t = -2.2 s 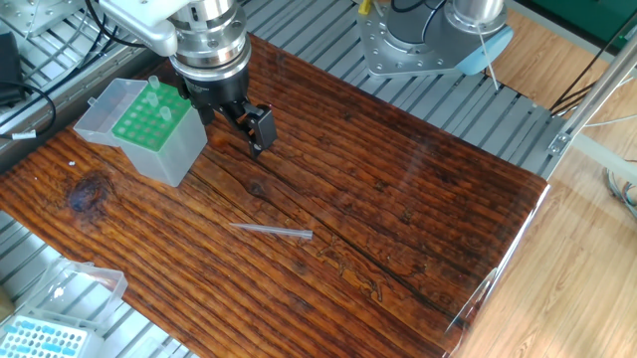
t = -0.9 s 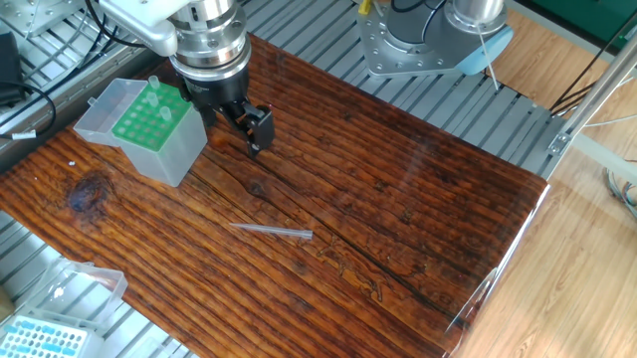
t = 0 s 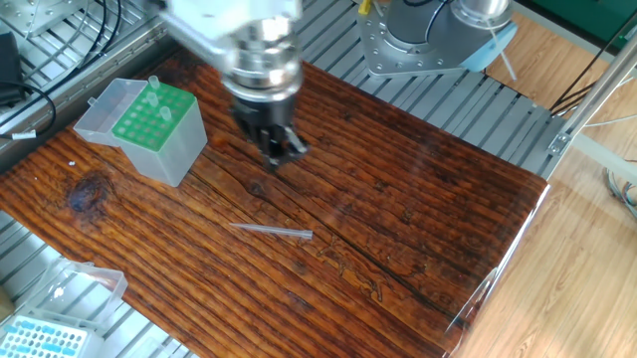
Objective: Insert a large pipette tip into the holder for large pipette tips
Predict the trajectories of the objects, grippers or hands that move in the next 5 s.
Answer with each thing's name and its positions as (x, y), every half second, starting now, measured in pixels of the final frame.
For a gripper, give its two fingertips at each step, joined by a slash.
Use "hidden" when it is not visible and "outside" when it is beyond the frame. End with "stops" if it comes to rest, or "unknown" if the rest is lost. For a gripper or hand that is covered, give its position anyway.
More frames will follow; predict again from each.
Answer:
gripper: (274, 166)/(273, 166) (314, 183)/(313, 182) (325, 197)/(324, 196) (312, 218)/(311, 218) (307, 224)/(307, 224) (305, 220)/(305, 220) (303, 220)/(302, 220) (303, 223)/(302, 223) (305, 225)/(304, 224) (308, 226)/(308, 226) (316, 218)/(316, 218)

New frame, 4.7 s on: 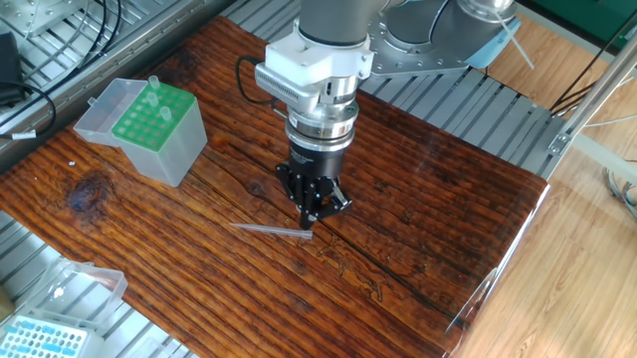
gripper: (308, 225)/(308, 225) (318, 217)/(318, 217) (321, 215)/(320, 215) (326, 213)/(325, 212) (326, 213)/(326, 212) (326, 212)/(325, 211) (321, 202)/(321, 202) (324, 200)/(323, 200) (311, 239)/(310, 239) (299, 259)/(299, 259) (302, 250)/(302, 249)

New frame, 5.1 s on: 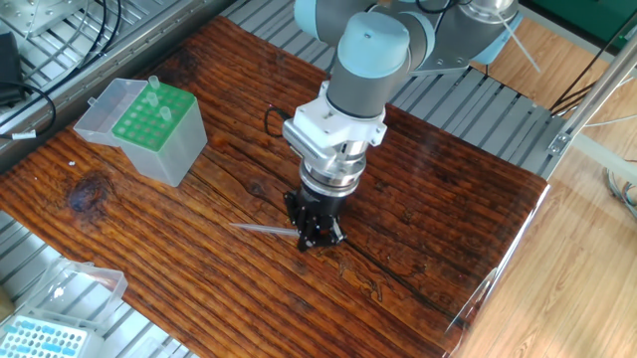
gripper: (304, 248)/(304, 247) (310, 244)/(309, 243) (313, 240)/(312, 240) (314, 235)/(314, 235) (317, 230)/(317, 229) (322, 224)/(321, 222) (333, 229)/(318, 214) (312, 223)/(298, 208) (298, 218)/(288, 201) (301, 224)/(294, 207) (306, 226)/(300, 208)

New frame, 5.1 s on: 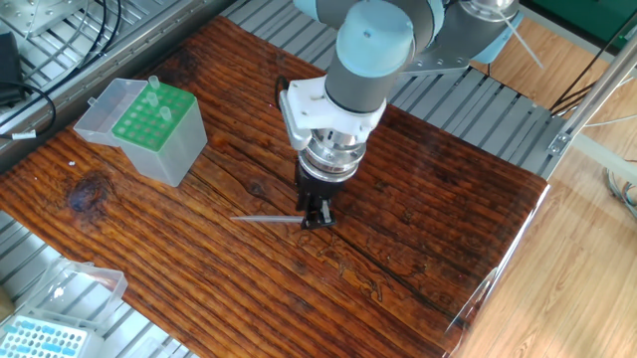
large clear pipette tip: (275, 219) (275, 219) (275, 221) (275, 222) (275, 228) (277, 230) (285, 228) (303, 233) (330, 245) (355, 249) (360, 253)
gripper: (307, 227)/(301, 209) (308, 228)/(303, 210) (310, 227)/(305, 209) (309, 230)/(305, 213) (309, 229)/(306, 216) (312, 225)/(310, 218) (321, 215)/(318, 209) (331, 211)/(327, 207) (352, 215)/(347, 213) (365, 213)/(358, 211) (367, 214)/(358, 213)

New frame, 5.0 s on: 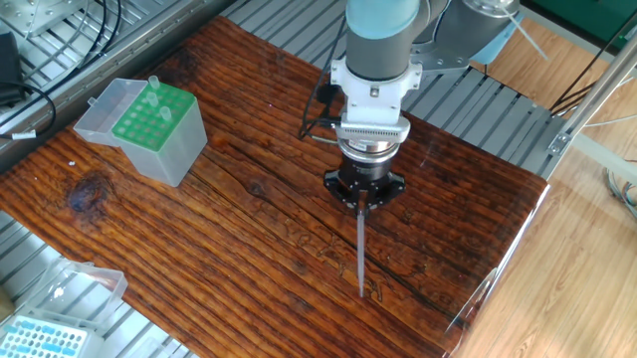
gripper: (368, 214)/(359, 214) (371, 220)/(356, 220) (373, 220)/(357, 222) (369, 216)/(352, 218) (370, 221)/(353, 225) (367, 222)/(350, 225) (359, 215)/(342, 219) (350, 215)/(332, 220) (353, 215)/(331, 222) (359, 219)/(337, 226) (357, 220)/(335, 227)

